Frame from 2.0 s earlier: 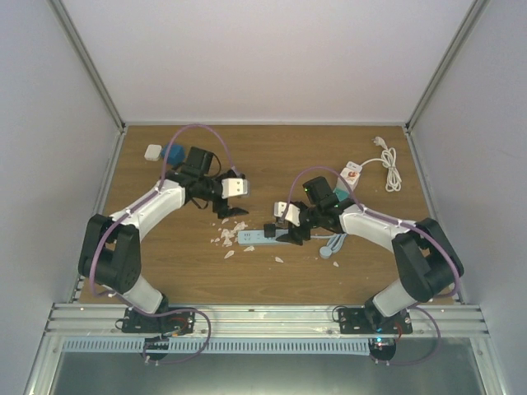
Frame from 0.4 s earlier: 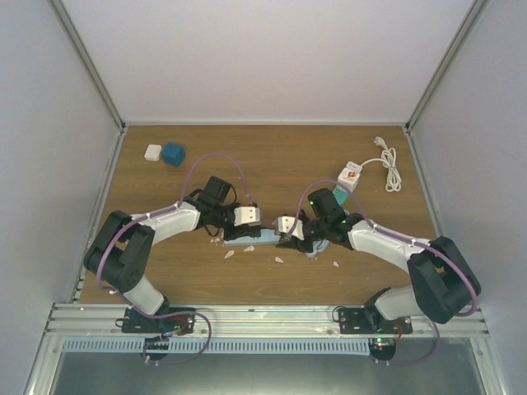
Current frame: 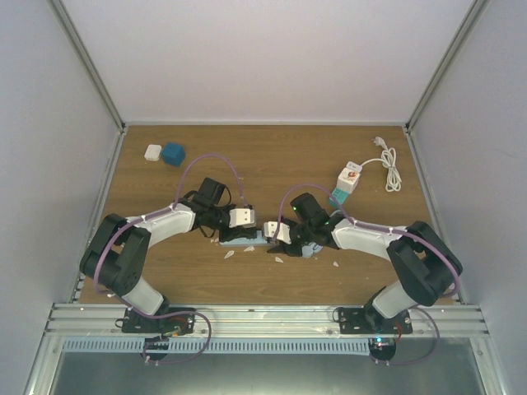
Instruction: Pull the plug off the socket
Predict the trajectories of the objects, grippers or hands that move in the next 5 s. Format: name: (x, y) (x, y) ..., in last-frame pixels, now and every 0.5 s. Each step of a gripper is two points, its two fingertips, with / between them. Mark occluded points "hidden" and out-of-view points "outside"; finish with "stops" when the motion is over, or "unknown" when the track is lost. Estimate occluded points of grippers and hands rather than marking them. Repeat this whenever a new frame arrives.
light blue power strip: (247, 239) (240, 240) (237, 241) (237, 242) (237, 242) (235, 244) stops
black power adapter: (251, 233) (243, 234) (240, 235) stops
robot's left gripper: (251, 227)/(251, 235) (244, 230)/(243, 238) (240, 231)/(240, 239) (241, 231)/(241, 238) (243, 231)/(243, 240) (242, 233)/(242, 240) (240, 236)/(240, 244) (239, 233)/(240, 240) stops
robot's right gripper: (268, 252)/(267, 241) (262, 247)/(262, 234) (260, 250)/(260, 234) (257, 249)/(257, 236) (257, 249)/(257, 236) (256, 251)/(256, 238) stops

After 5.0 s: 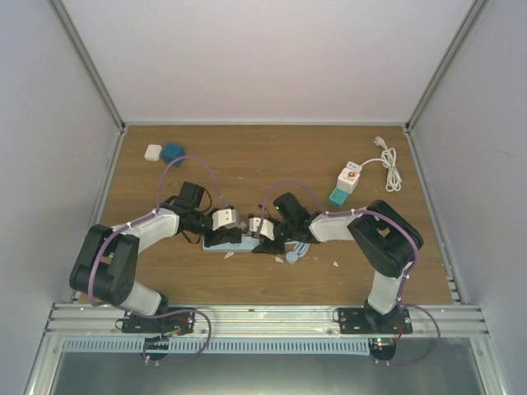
black power adapter: (236, 237) (241, 240) (242, 241) (241, 241) (238, 242) (239, 242) (238, 241) (234, 221) (239, 173) (244, 149) (237, 149)
robot's left gripper: (239, 232)/(239, 239) (245, 237)/(245, 244) (246, 238)/(246, 245) (245, 237)/(245, 244) (242, 240)/(242, 248) (244, 239)/(244, 247) (241, 238)/(240, 246) (236, 215)/(237, 223) (239, 171)/(241, 179) (248, 133)/(250, 141) (236, 147)/(239, 153)
robot's right gripper: (253, 251)/(253, 238) (253, 256)/(253, 237) (247, 256)/(246, 244) (246, 256)/(245, 244) (244, 257)/(243, 244) (245, 256)/(244, 244) (245, 256)/(244, 242) (245, 253)/(245, 225) (261, 233)/(264, 206) (263, 228)/(267, 198) (263, 228)/(267, 198)

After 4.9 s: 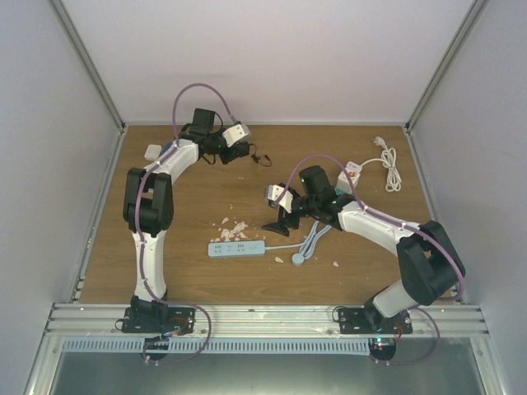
light blue power strip: (236, 249) (236, 249) (236, 249) (236, 249) (236, 249) (236, 249) (237, 249) (240, 249) (254, 250) (276, 250) (300, 249)
black power adapter: (243, 149) (223, 148) (209, 150) (206, 157) stops
robot's left gripper: (244, 145)/(247, 151) (221, 146)/(225, 152) (210, 142)/(215, 149) (205, 148)/(211, 158) (206, 153)/(216, 172) (208, 150)/(219, 173) (227, 169)/(237, 194) (230, 180)/(239, 204) (231, 183)/(240, 207) (239, 190)/(244, 214) (253, 209)/(253, 233)
robot's right gripper: (263, 227)/(267, 198) (263, 228)/(267, 199) (263, 229)/(267, 199) (263, 229)/(267, 200) (263, 229)/(267, 200) (269, 230)/(272, 201) (300, 246)/(297, 218) (305, 251)/(300, 227) (321, 255)/(319, 234) (345, 259)/(346, 241) (368, 263)/(371, 245)

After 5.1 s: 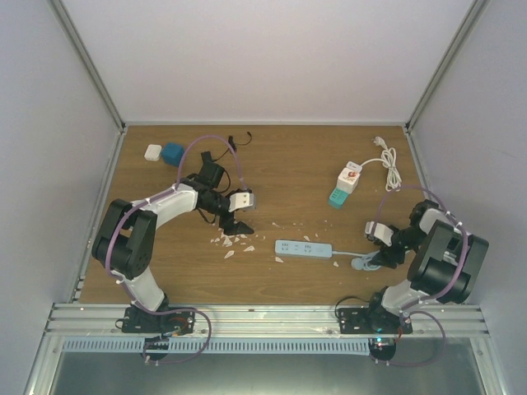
light blue power strip: (303, 249) (315, 249) stops
teal power strip: (344, 188) (344, 188) (344, 188) (344, 188) (344, 188) (341, 191) (324, 207) (309, 214) (295, 214) (281, 213) (271, 216)
white cube plug with red print: (348, 180) (348, 180) (348, 180) (348, 180) (348, 180) (344, 184) (328, 199) (311, 206) (297, 206) (282, 206) (271, 209)
small white charger plug: (354, 168) (354, 168) (354, 168) (354, 168) (354, 168) (350, 171) (335, 188) (316, 194) (302, 193) (288, 194) (281, 201)
robot's left gripper: (254, 209)/(253, 233) (254, 208)/(254, 231) (253, 205)/(253, 228) (252, 203)/(253, 226) (250, 203)/(252, 227) (249, 203)/(250, 227) (248, 203)/(250, 226) (252, 198)/(257, 223) (270, 204)/(276, 229) (268, 208)/(277, 234) (256, 211)/(266, 233)
robot's right gripper: (373, 263)/(377, 245) (394, 220)/(402, 196) (382, 193)/(392, 170) (369, 186)/(378, 164) (358, 190)/(364, 168) (352, 194)/(357, 176) (339, 211)/(343, 193) (322, 218)/(325, 198) (305, 217)/(308, 199) (290, 217)/(296, 199) (285, 225)/(290, 208)

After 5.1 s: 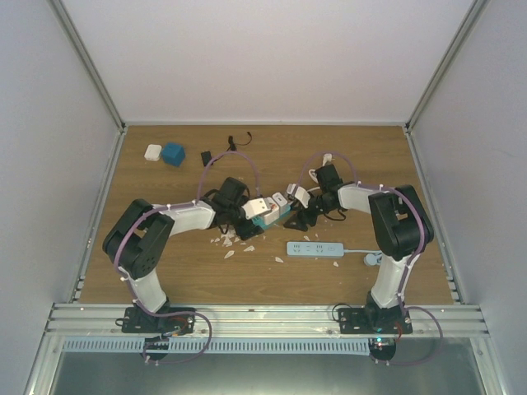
teal power strip: (270, 216) (263, 221) (263, 221) (263, 221) (260, 223) (249, 235) (249, 239) stops
white cube plug with red print: (269, 210) (263, 211) (263, 211) (263, 212) (260, 215) (249, 228) (248, 234) (248, 234) (248, 234) (247, 231) (242, 222)
small white charger plug: (280, 202) (276, 204) (276, 204) (276, 204) (274, 209) (264, 225) (264, 228) stops
robot's left gripper: (253, 210)/(262, 231) (248, 212)/(251, 225) (248, 213)/(252, 229) (245, 217)/(250, 231) (242, 220)/(245, 234) (233, 230)/(233, 244) (238, 216)/(239, 241) (244, 219)/(245, 243) (248, 225)/(249, 244) (246, 225)/(248, 241) (244, 217)/(246, 234)
robot's right gripper: (285, 227)/(290, 210) (286, 231)/(290, 213) (292, 219)/(297, 200) (293, 219)/(298, 199) (294, 225)/(298, 205) (285, 234)/(286, 210) (269, 242)/(267, 217) (262, 242)/(259, 220) (261, 238)/(258, 224) stops

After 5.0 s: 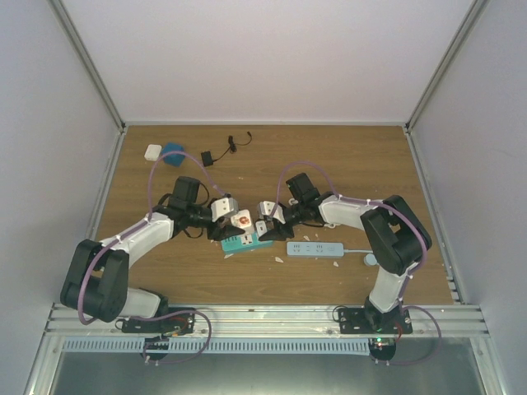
white cube plug with red print: (242, 222) (209, 201) (167, 174) (158, 179) (159, 179) (157, 179) (154, 178) (156, 179) (163, 179) (169, 177) (169, 176)
robot's left gripper: (241, 214)/(243, 231) (194, 169)/(203, 184) (160, 166)/(171, 179) (154, 172)/(164, 183) (154, 166)/(167, 183) (157, 164)/(169, 179) (140, 166)/(149, 177) (150, 165)/(159, 175) (157, 161)/(165, 170) (164, 166)/(174, 180) (219, 186)/(226, 207)

